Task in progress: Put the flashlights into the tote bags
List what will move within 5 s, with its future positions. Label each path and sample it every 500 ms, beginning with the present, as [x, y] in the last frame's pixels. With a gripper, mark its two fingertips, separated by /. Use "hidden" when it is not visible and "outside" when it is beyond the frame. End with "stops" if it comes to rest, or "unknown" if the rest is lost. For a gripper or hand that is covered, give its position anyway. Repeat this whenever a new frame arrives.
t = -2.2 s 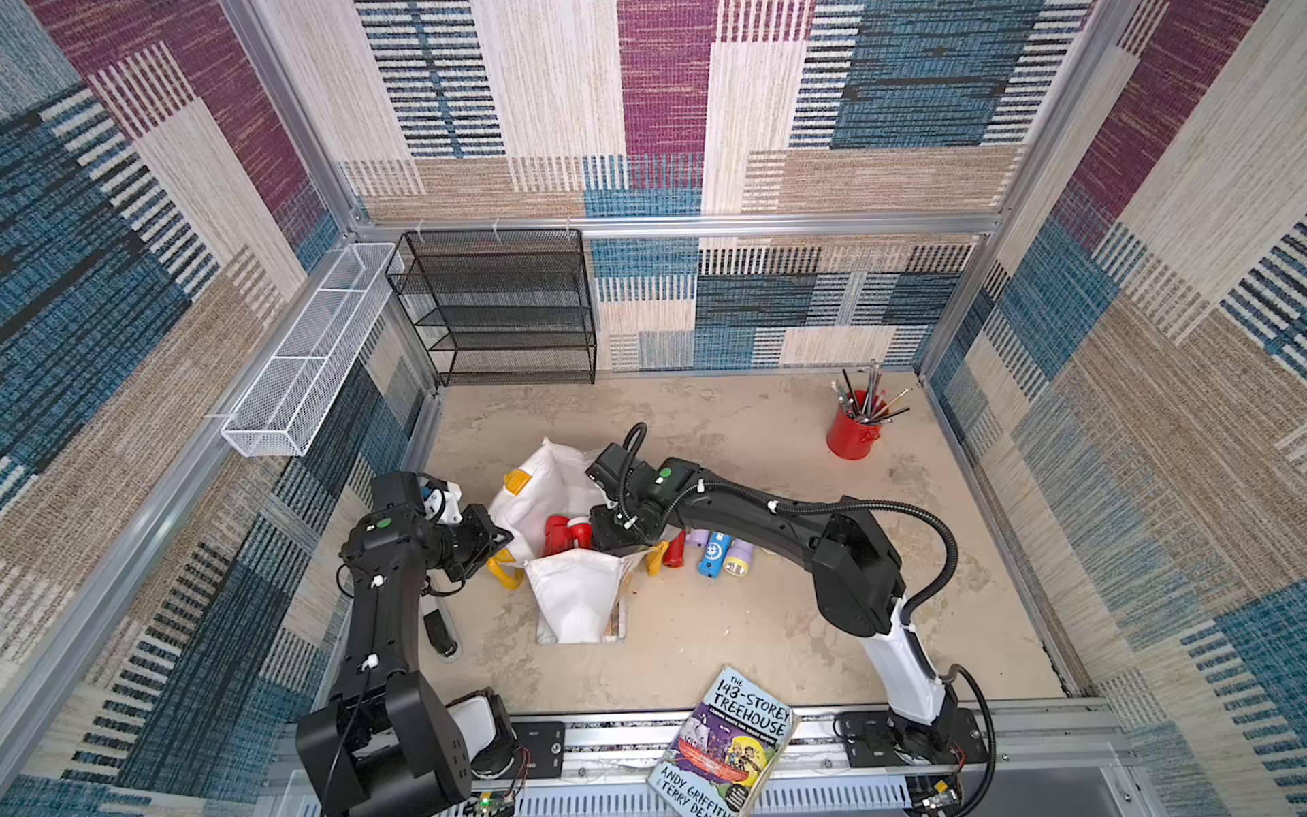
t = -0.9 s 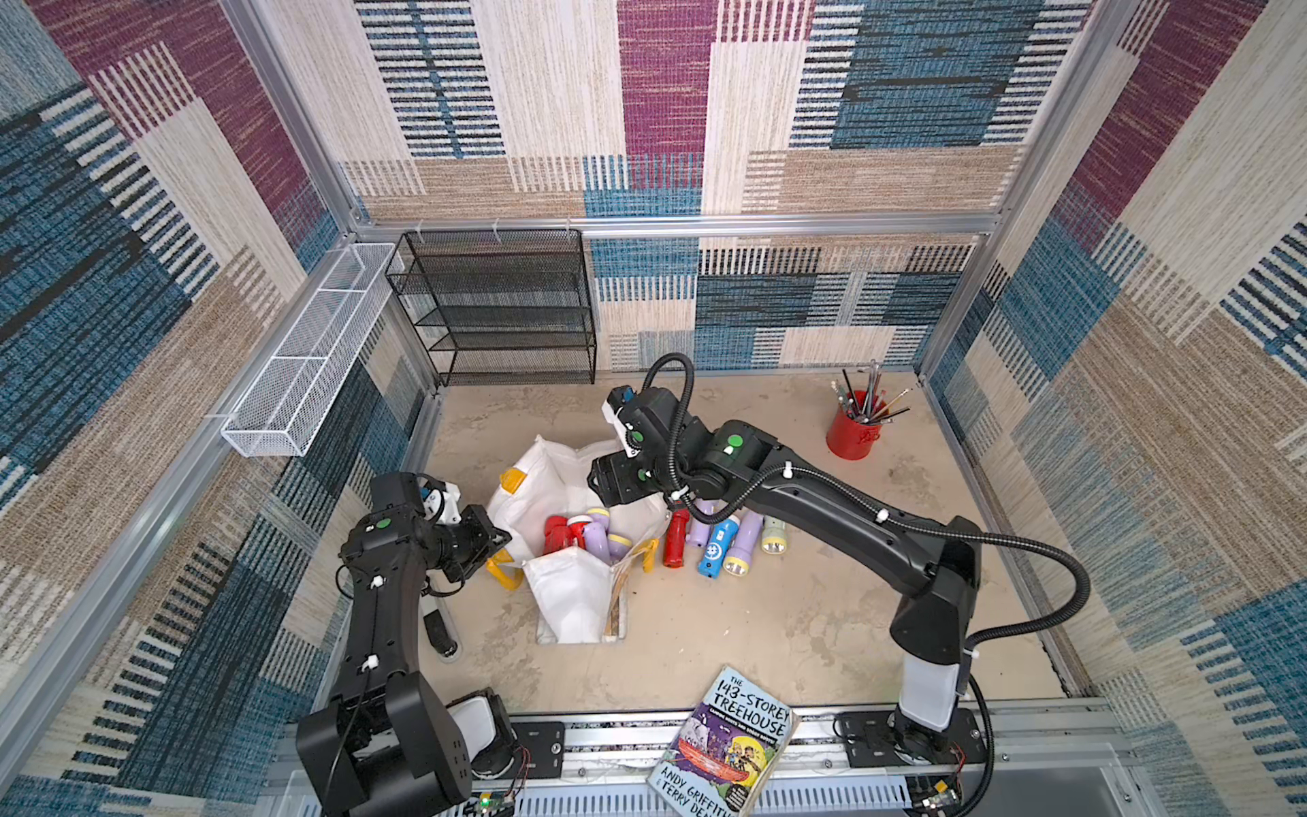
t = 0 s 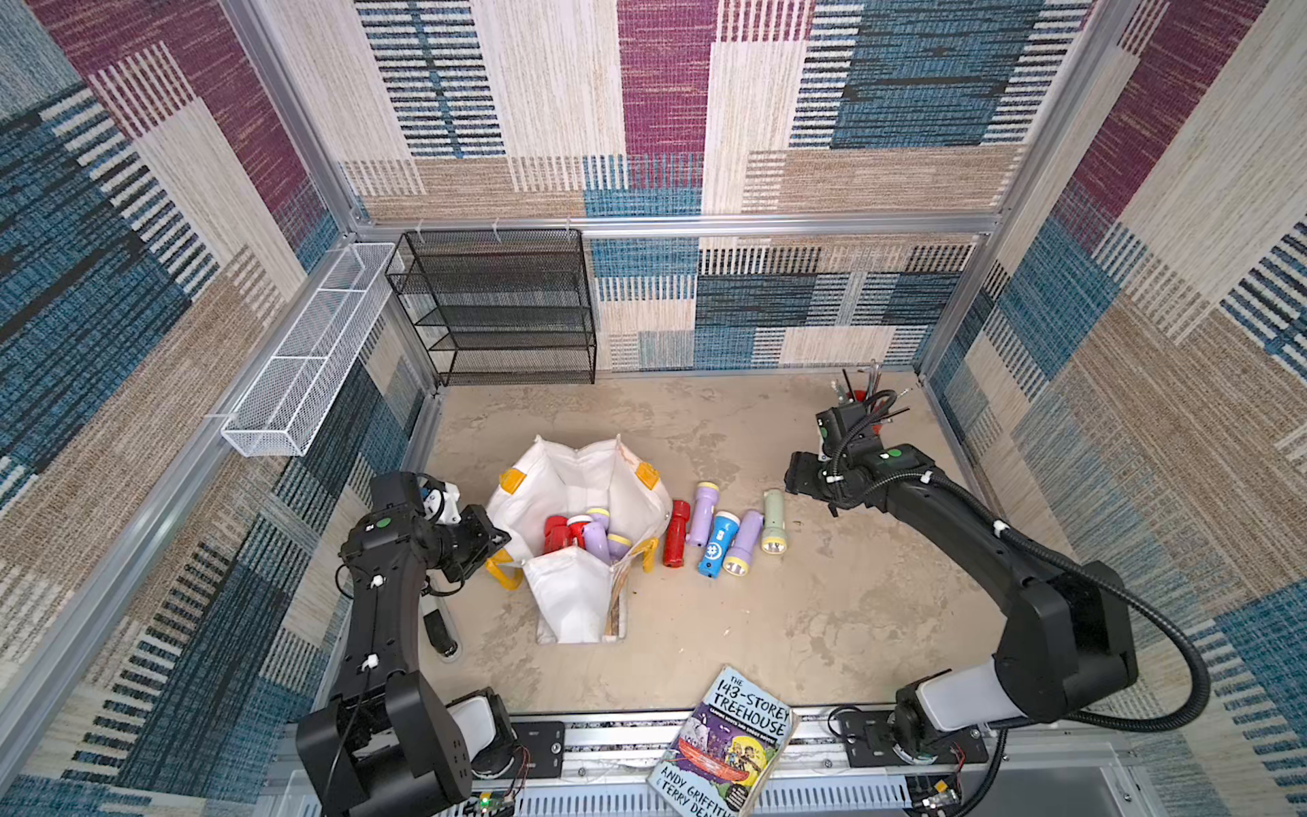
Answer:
light green flashlight: [774, 521] [774, 521] [776, 521] [779, 523] [782, 523] [786, 523] [766, 484] [683, 442] [606, 477] [579, 508] [578, 525]
robot's right gripper: [786, 478]/[821, 486] [767, 498]/[796, 503] [765, 506]/[793, 509] [769, 507]/[793, 508] [772, 511]/[795, 511] [774, 512]/[791, 512] [754, 470]/[772, 470] [653, 410]/[670, 408] [561, 456]/[576, 450] [548, 514]/[563, 506] [561, 522]/[578, 517]

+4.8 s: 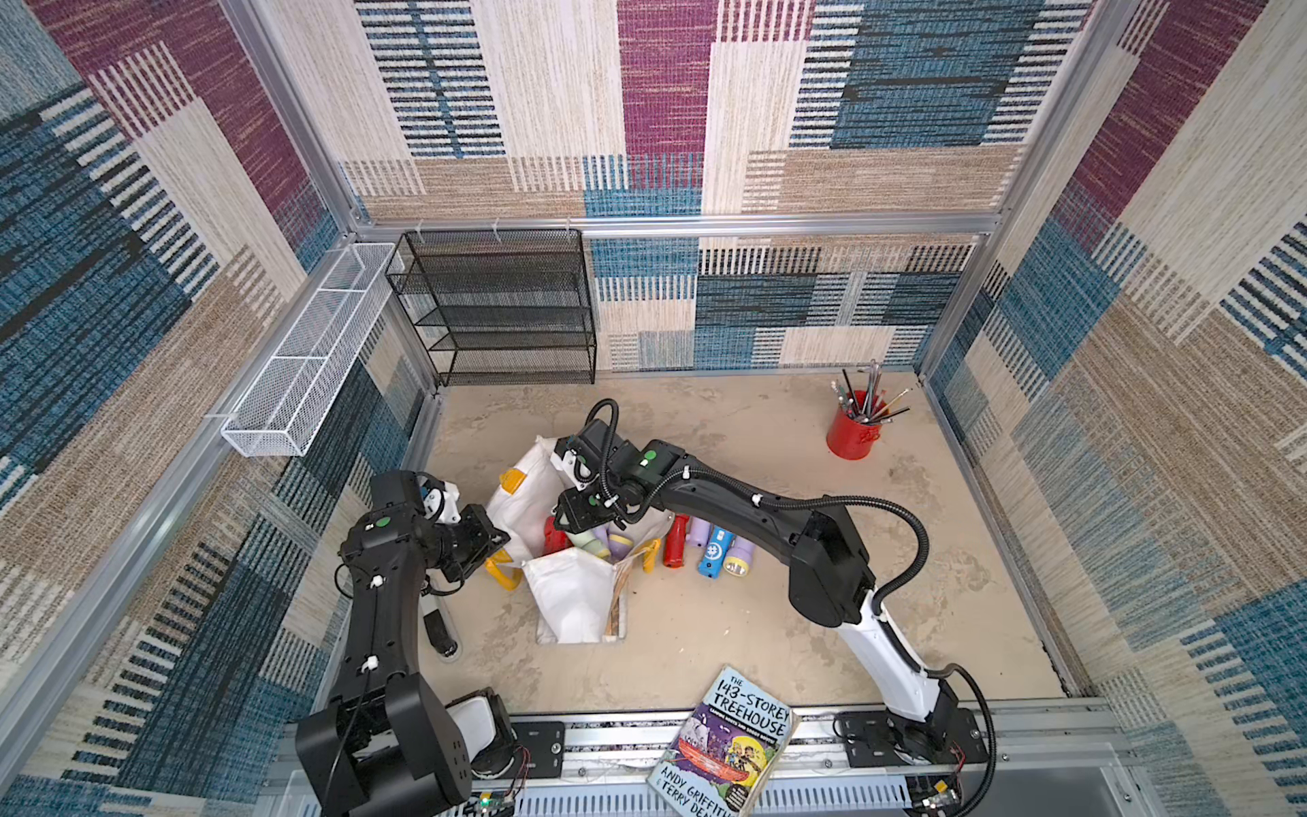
robot's right gripper: [557, 523]/[573, 517] [560, 525]/[578, 520] [555, 527]/[585, 514] [543, 496]/[573, 479] [586, 458]/[622, 437] [718, 429]/[758, 425] [747, 455]/[785, 459] [754, 512]/[791, 519] [741, 529]/[773, 538] stops

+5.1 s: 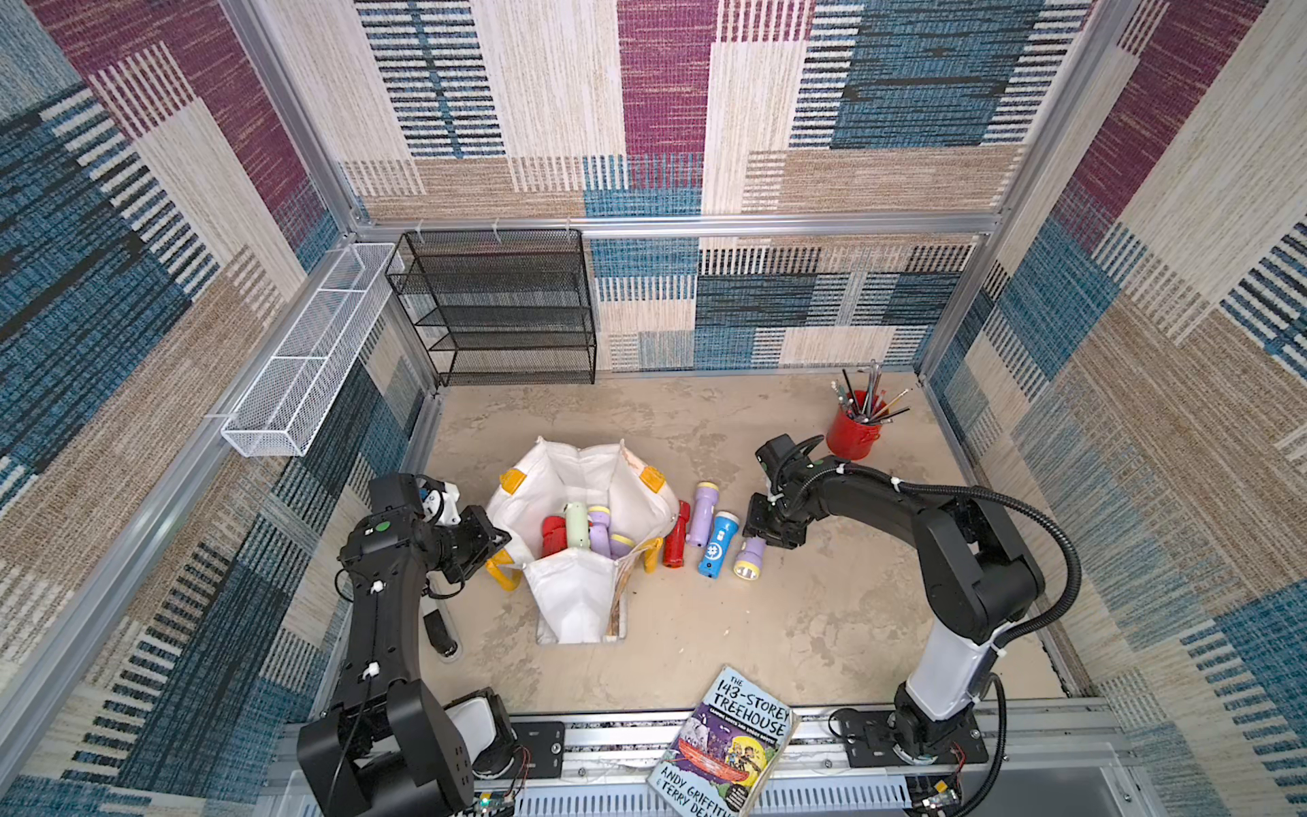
purple flashlight: [754, 545] [758, 547] [766, 542] [756, 488] [674, 434] [587, 458] [577, 519] [574, 528] [582, 531] [582, 531] [584, 511]
robot's right gripper: [745, 534]/[767, 542] [748, 537]/[769, 543] [753, 533]/[772, 536] [745, 473]/[763, 476] [656, 416]/[673, 417] [567, 449]/[584, 445] [553, 512]/[569, 505] [551, 519]/[569, 514] [563, 527]/[593, 519] [546, 499]/[580, 486] [555, 468]/[593, 453]

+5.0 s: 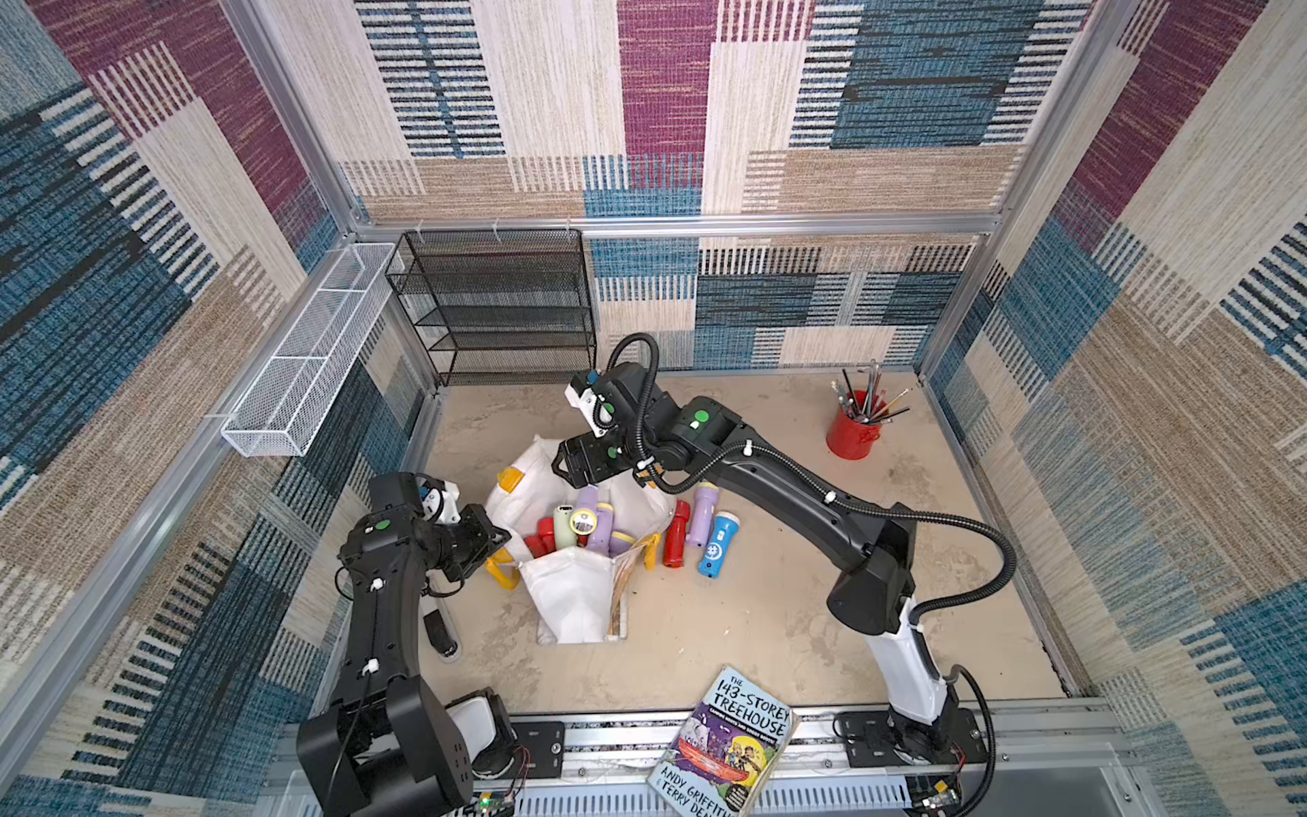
robot's right gripper: [555, 468]/[593, 452] [632, 445]/[673, 439] [729, 471]/[768, 481] [724, 512]/[761, 521] [723, 543]/[759, 555] [706, 546]/[744, 558] [694, 553]/[731, 565] [703, 556]/[736, 566] [720, 567]/[751, 573] [719, 562]/[747, 563] [724, 563]/[743, 563]

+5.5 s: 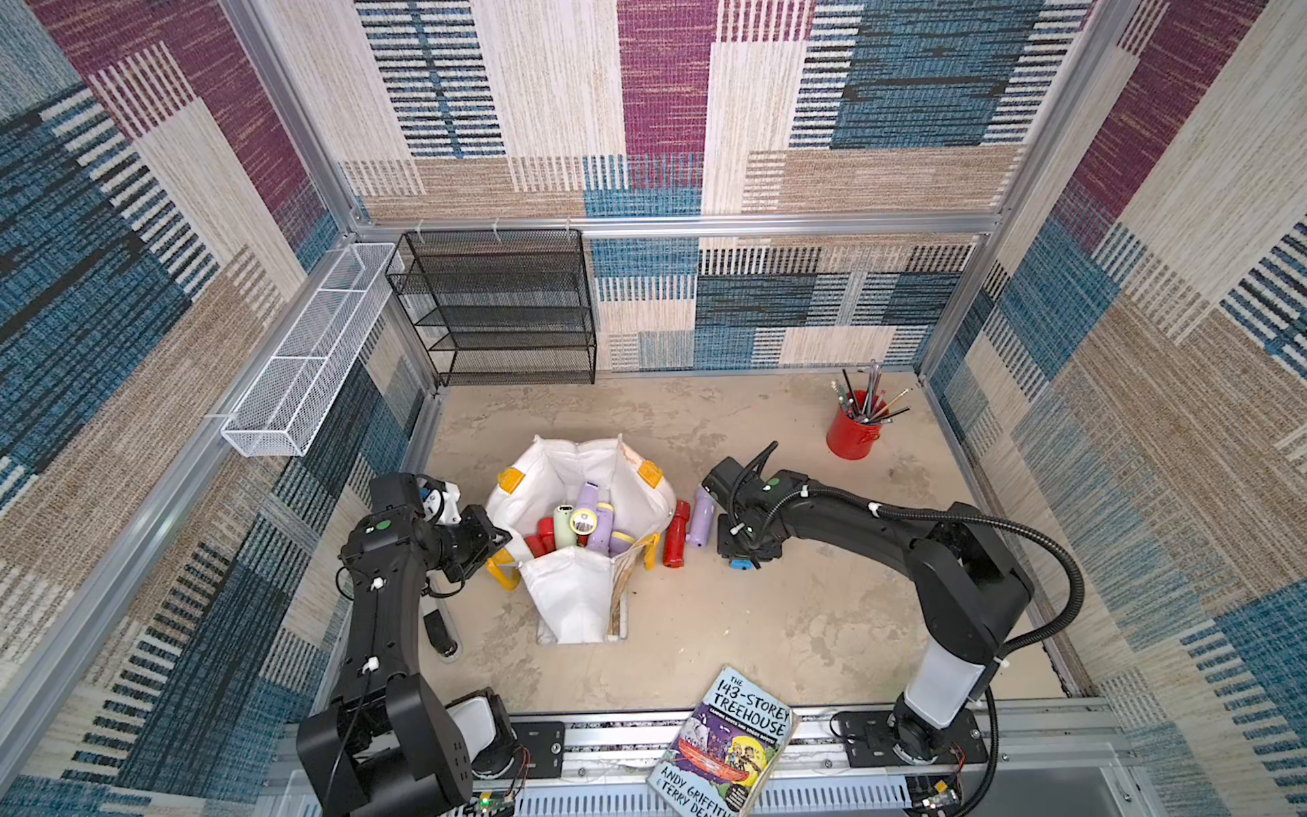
blue flashlight: [739, 537] [710, 495] [681, 452] [617, 441] [566, 482] [570, 521] [563, 531] [550, 536] stops
robot's right gripper: [729, 550]/[748, 551] [713, 500]/[733, 502] [674, 456]/[694, 457] [603, 459]/[622, 458] [557, 501]/[575, 497] [561, 542]/[579, 538] [556, 557]/[574, 553] [547, 552]/[575, 546] [539, 535]/[568, 526] [544, 511]/[573, 501] [596, 474]/[629, 466]

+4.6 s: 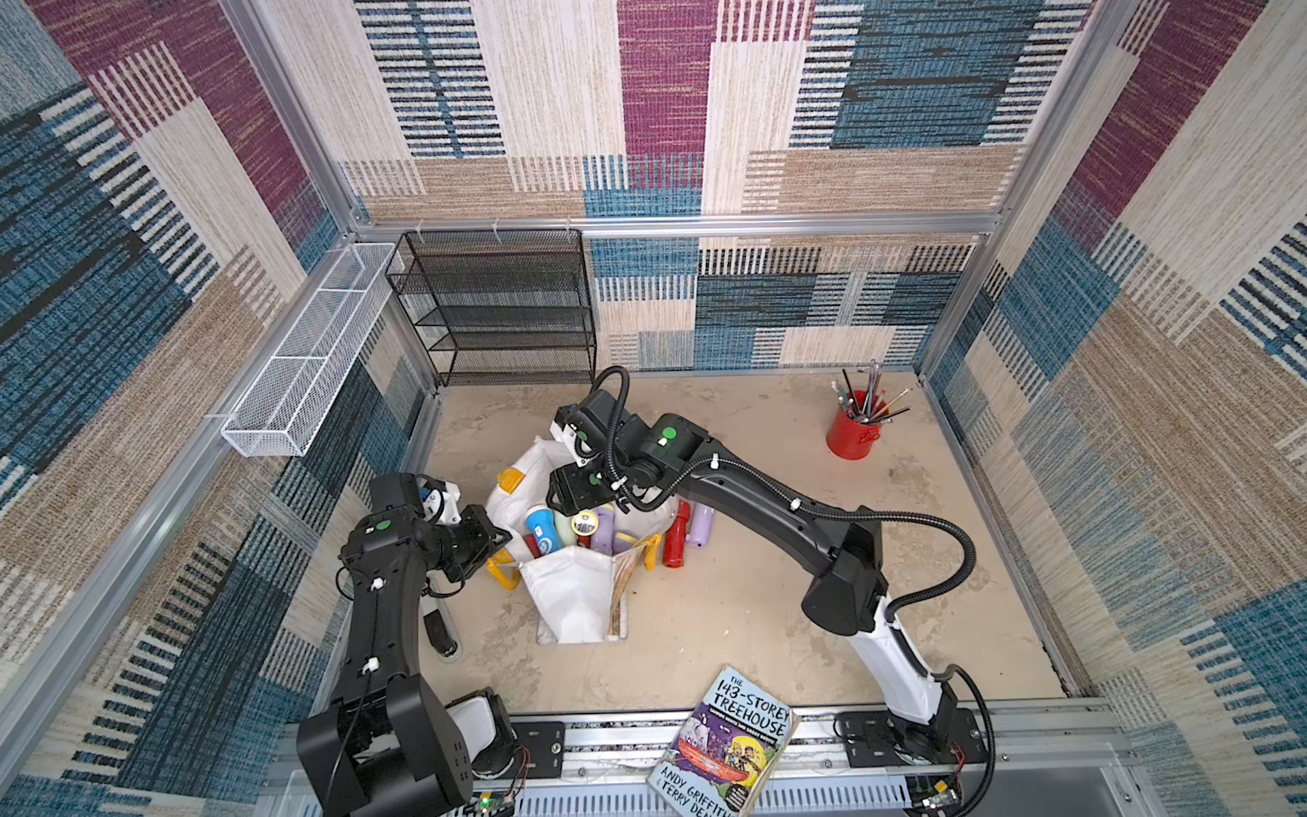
purple flashlight: [703, 513] [703, 513] [703, 513] [703, 513] [703, 513] [703, 513] [713, 515] [715, 515] [719, 496] [694, 448] [668, 421]
robot's right gripper: [549, 502]/[579, 491] [612, 471]/[645, 465] [705, 473]/[733, 481] [701, 500]/[726, 509] [697, 520]/[721, 529] [693, 525]/[718, 532] [700, 532]/[723, 536] [705, 533]/[724, 535] [707, 515]/[726, 517] [687, 458]/[707, 459] [644, 447]/[663, 444]

